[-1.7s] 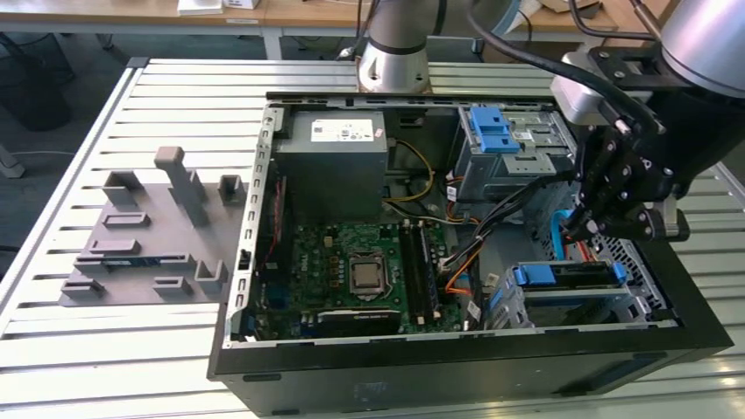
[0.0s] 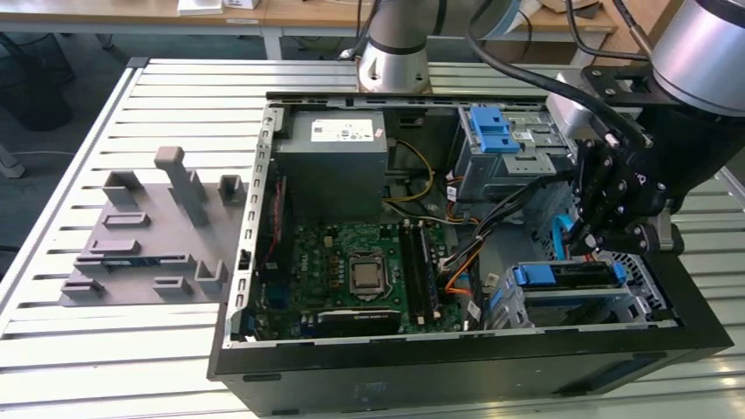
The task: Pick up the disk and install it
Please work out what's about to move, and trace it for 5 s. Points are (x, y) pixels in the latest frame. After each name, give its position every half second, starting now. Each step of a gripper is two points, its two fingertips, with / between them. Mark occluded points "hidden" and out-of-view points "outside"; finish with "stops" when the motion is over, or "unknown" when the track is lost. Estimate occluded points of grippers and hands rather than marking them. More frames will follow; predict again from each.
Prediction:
black robot gripper: (563, 242)/(569, 249) (563, 245)/(569, 252) (563, 248)/(569, 255) (563, 254)/(569, 261) (563, 257)/(569, 264) (562, 259)/(568, 266) stops

